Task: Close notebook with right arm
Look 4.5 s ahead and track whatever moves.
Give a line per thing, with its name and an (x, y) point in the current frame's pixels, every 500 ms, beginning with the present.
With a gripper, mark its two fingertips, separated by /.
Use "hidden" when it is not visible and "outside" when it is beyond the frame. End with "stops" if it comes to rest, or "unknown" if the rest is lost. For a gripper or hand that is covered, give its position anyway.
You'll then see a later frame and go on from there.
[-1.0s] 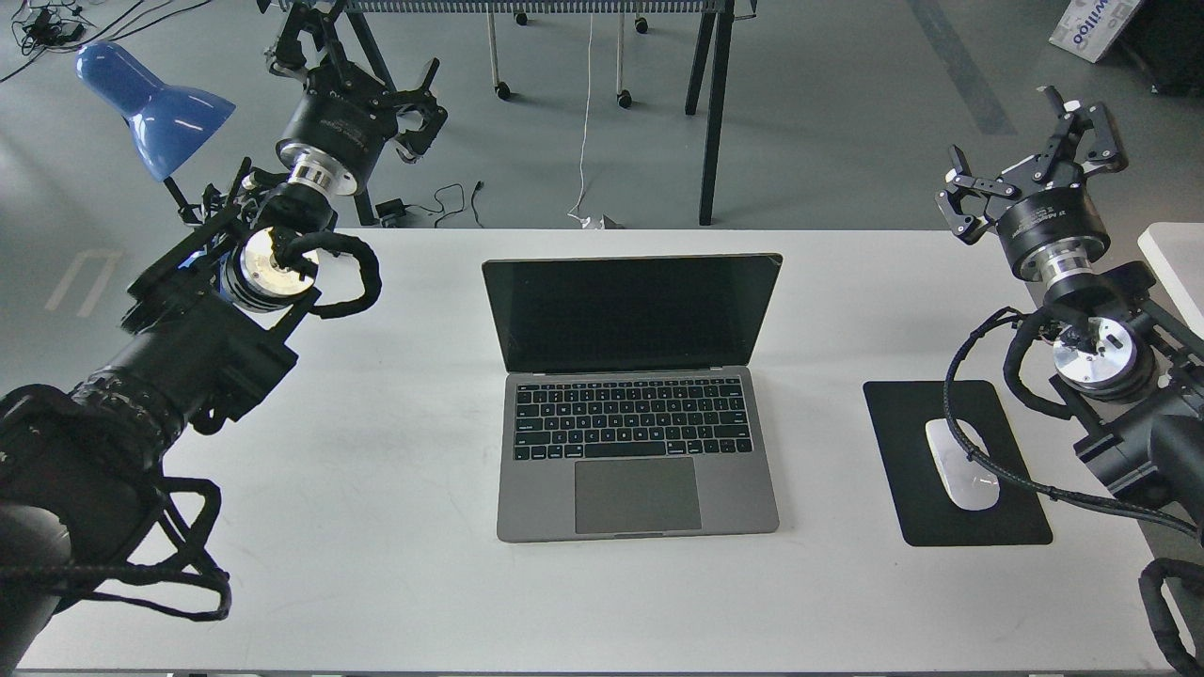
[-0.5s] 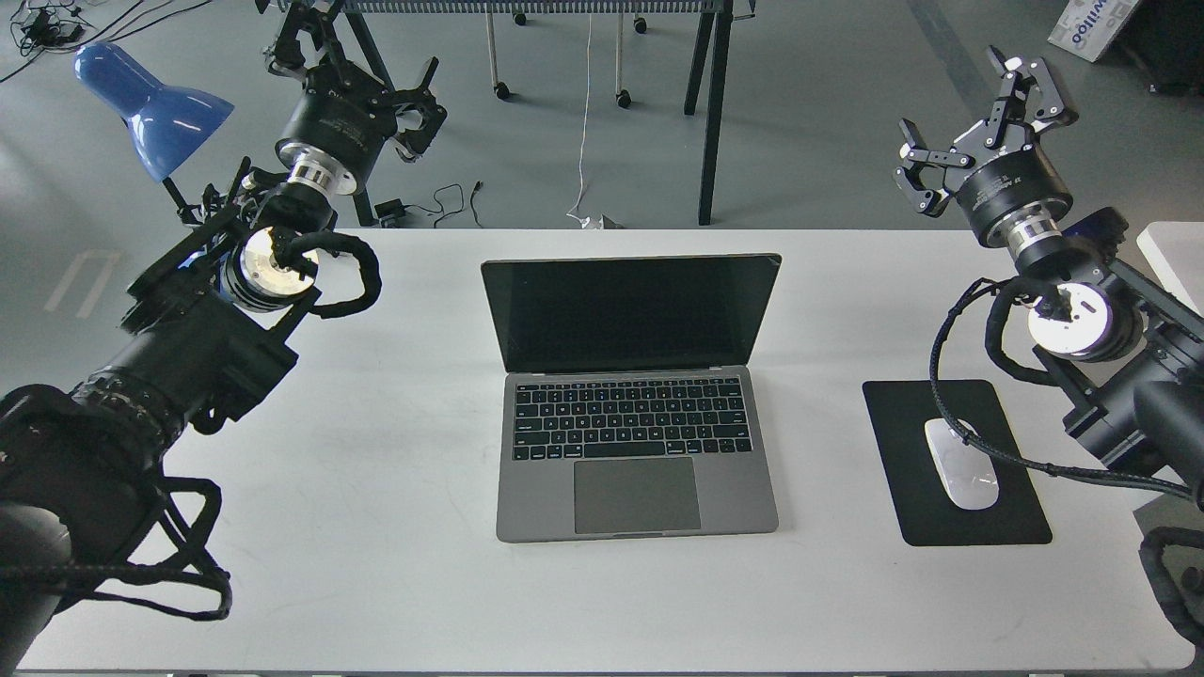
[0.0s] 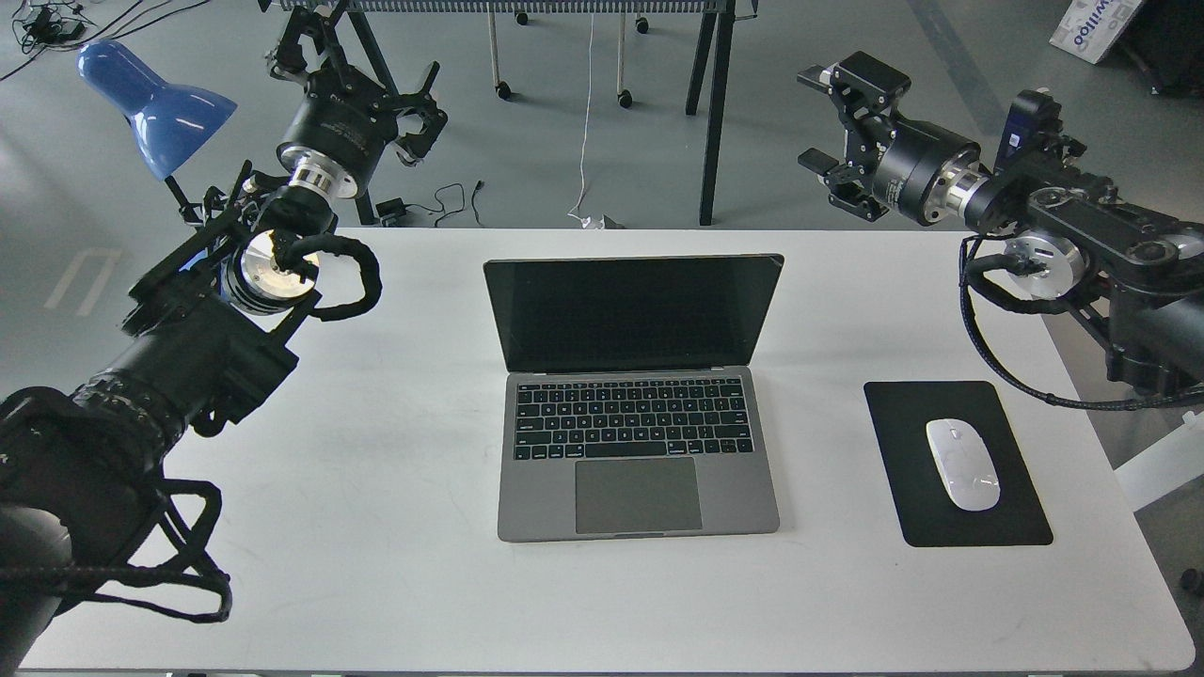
gray laptop: (634, 395) (634, 395) (636, 405) (636, 443) (636, 453) stops
robot's right gripper: (803, 79)/(804, 155) (697, 147)/(727, 206) (667, 177)/(698, 233) (646, 245)/(677, 299) (630, 307)/(659, 360) (636, 390)/(669, 438) (641, 405)/(675, 452) (638, 399)/(670, 447) (744, 158)/(742, 228) (1011, 8)/(930, 86)

